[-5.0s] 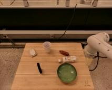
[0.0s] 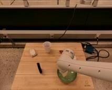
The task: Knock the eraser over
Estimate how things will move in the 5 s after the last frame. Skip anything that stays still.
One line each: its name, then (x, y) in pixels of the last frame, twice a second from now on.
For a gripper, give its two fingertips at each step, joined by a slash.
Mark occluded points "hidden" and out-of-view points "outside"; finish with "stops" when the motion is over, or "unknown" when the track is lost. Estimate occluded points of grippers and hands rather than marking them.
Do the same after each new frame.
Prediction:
robot's right gripper: (64, 76)/(57, 67) (61, 75)/(58, 71) (60, 75)/(59, 74) (59, 76)/(58, 75) (57, 77)/(57, 76) (56, 77)/(55, 76) (54, 77)/(53, 77) (53, 78)/(52, 77) (50, 77)/(49, 77) (47, 77)/(46, 76) (43, 75)/(42, 75)

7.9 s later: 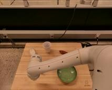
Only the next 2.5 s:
black eraser with orange label: hidden hidden hidden (39, 68) (39, 68) (34, 71)
robot's right gripper: (34, 81)/(33, 81) (37, 79)/(36, 79) (41, 76)/(40, 76) (44, 73)/(43, 73) (44, 71)/(43, 71) (38, 71)/(37, 71)

